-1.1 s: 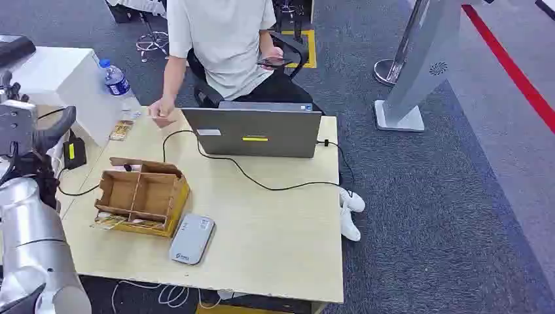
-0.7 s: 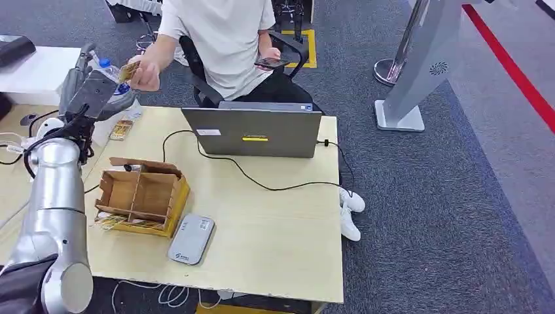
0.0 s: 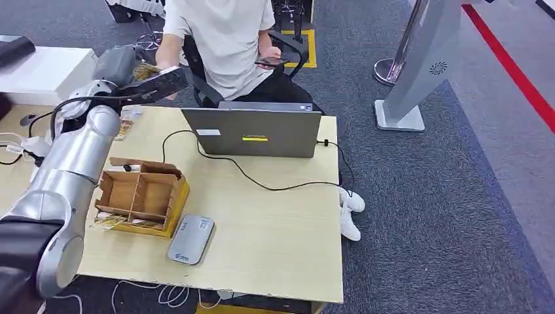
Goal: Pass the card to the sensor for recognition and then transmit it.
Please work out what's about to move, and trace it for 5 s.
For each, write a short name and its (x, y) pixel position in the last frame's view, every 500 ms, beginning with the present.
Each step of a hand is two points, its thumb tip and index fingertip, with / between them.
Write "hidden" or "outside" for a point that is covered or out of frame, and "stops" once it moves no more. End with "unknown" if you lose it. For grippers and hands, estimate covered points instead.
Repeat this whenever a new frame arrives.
small gold card: (146, 71) (148, 54) (159, 83) (179, 168) (193, 225) hidden hidden hidden (186, 210) (185, 213) (183, 217)
black smartphone: (272, 62) (270, 56) (268, 51) (268, 53) (268, 54) (268, 54) (267, 56) stops
grey robot hand: (143, 76)/(141, 62) (145, 59)/(143, 49) (157, 88)/(156, 77) (177, 173)/(180, 161) (202, 234)/(207, 223) (221, 239)/(228, 230) (208, 232)/(214, 223) (176, 232)/(181, 224) (177, 221)/(181, 210) stops
human hand on the left: (154, 69)/(147, 70) (177, 64)/(176, 62) (237, 62)/(242, 67) (249, 60)/(253, 65) (257, 58)/(261, 63) stops
human hand on the right: (280, 56)/(276, 66) (278, 49)/(274, 60) (276, 44)/(273, 55) (275, 46)/(273, 57) (275, 48)/(273, 58) (275, 48)/(273, 59) (274, 50)/(272, 61) stops

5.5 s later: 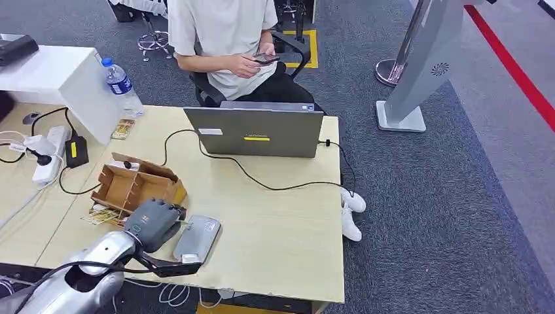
small gold card: (180, 222) (175, 124) (115, 52) (130, 82) (145, 113) (160, 143) (160, 147) (160, 150) (163, 149) (167, 143) (171, 131)
black smartphone: (265, 59) (265, 60) (265, 57) (264, 57) (263, 56) (262, 56) (263, 65) (263, 74) (265, 78) (266, 78) (265, 74)
grey robot hand: (177, 226)/(183, 215) (169, 135)/(170, 127) (117, 62)/(114, 47) (118, 108)/(119, 82) (118, 153)/(124, 117) (119, 199)/(128, 152) (101, 225)/(118, 174) (83, 251)/(108, 197) (89, 257)/(114, 203) (111, 249)/(130, 199) (129, 242)/(143, 198)
human hand on the left: (256, 59)/(261, 65) (255, 62)/(260, 68) (121, 48)/(116, 53) (133, 78)/(125, 88) (146, 108)/(134, 122) (159, 138)/(142, 157) (159, 140)/(145, 157) (159, 143)/(148, 157) (162, 141)/(151, 155) (166, 136)/(155, 151) (171, 126)/(162, 135)
human hand on the right: (273, 54)/(271, 63) (273, 55)/(271, 64) (271, 52)/(269, 62) (271, 51)/(268, 61) (270, 50)/(267, 60) (270, 49)/(266, 60) (273, 60)/(268, 70) (275, 70)/(270, 79) (277, 74)/(272, 83) (278, 73)/(273, 83) (275, 68)/(272, 78)

